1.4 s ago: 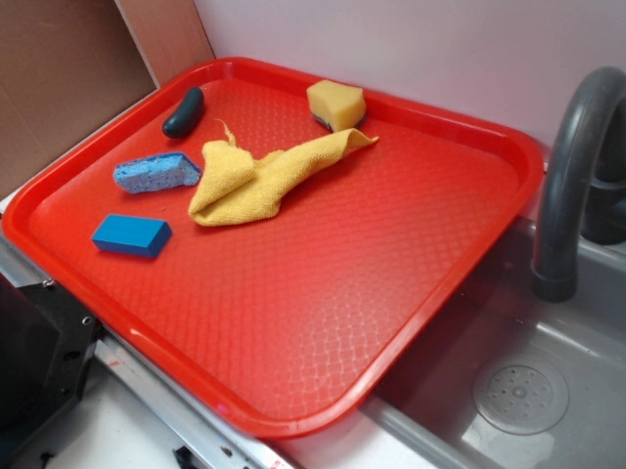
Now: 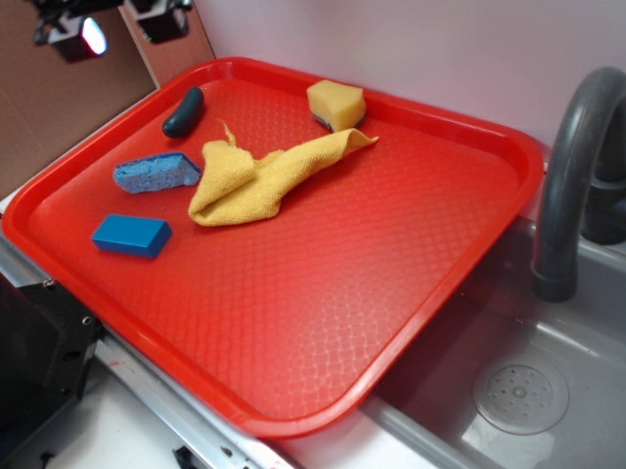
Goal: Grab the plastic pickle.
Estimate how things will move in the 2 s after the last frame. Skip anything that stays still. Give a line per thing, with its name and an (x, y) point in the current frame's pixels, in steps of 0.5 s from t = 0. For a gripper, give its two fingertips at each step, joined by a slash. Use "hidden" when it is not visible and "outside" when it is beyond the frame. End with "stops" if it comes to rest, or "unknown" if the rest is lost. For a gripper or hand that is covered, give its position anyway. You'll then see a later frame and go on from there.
dark green plastic pickle: (185, 113) (186, 113) (195, 109) (199, 107) (183, 88)
robot's right gripper: (104, 49)/(171, 32) (154, 77)/(211, 68) (175, 120)/(230, 117) (191, 120)/(227, 118) (177, 96)/(215, 94)

